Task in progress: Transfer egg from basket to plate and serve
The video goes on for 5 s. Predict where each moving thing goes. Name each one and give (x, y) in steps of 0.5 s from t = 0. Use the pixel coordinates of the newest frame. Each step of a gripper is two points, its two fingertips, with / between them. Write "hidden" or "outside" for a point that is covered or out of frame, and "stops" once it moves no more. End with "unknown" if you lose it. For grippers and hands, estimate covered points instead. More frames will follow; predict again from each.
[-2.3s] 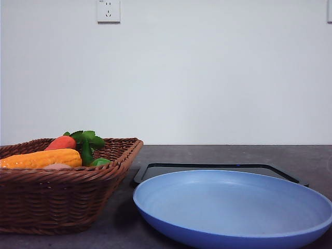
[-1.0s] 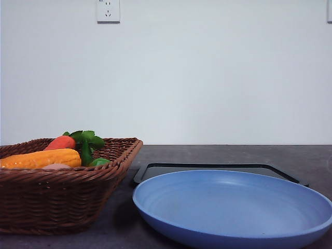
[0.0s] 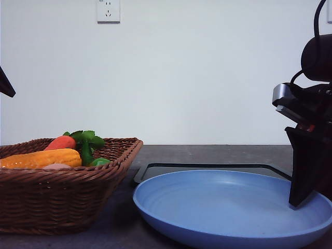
blue plate: (234, 209) (246, 207) (264, 189) (278, 173) (281, 174) (279, 173) (251, 128) (245, 131) (247, 149) (247, 165) (230, 157)
brown egg: (57, 178) (57, 178) (57, 178) (57, 178) (56, 178) (72, 139) (159, 65) (195, 76) (214, 109) (235, 140) (259, 151)
left gripper: (0, 101)/(14, 95) (0, 114)/(28, 90) (24, 148)/(60, 132) (43, 180)/(85, 175) (38, 189)/(77, 187) (57, 147)/(97, 147) (156, 85)/(191, 66) (182, 61)/(216, 37) (184, 47)/(220, 23) (186, 33)/(223, 10) outside
right gripper: (293, 205)/(309, 216) (309, 191)/(322, 202) (323, 168)/(329, 179) (331, 151)/(331, 162) (331, 153)/(331, 164) (331, 152)/(331, 163) (316, 124)/(323, 135) (315, 130)/(324, 141) (319, 147)/(328, 157) (320, 162)/(329, 172) (283, 157)/(289, 162)

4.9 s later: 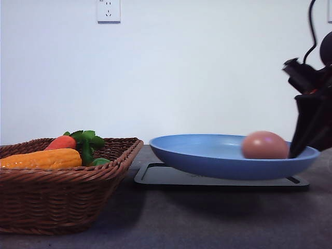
blue plate: (234, 157) (216, 158) (222, 167) stops
brown egg: (265, 148) (241, 158) (237, 165) (238, 165) (236, 165) (237, 165) stops
right gripper: (291, 157)/(297, 162) (262, 158)/(268, 162) (267, 167)/(273, 169) (270, 141)/(282, 147) (281, 102)/(294, 110) (292, 78)/(298, 80) (293, 81)/(298, 83) (299, 94)/(303, 97) (306, 107)/(308, 111) (306, 106)/(308, 110) (306, 103)/(308, 108)

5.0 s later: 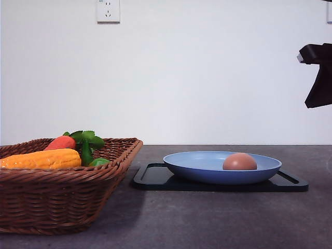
right gripper: (306, 103)/(308, 107) (306, 103)/(308, 107) (312, 92)/(314, 96) outside outside outside outside outside outside outside outside

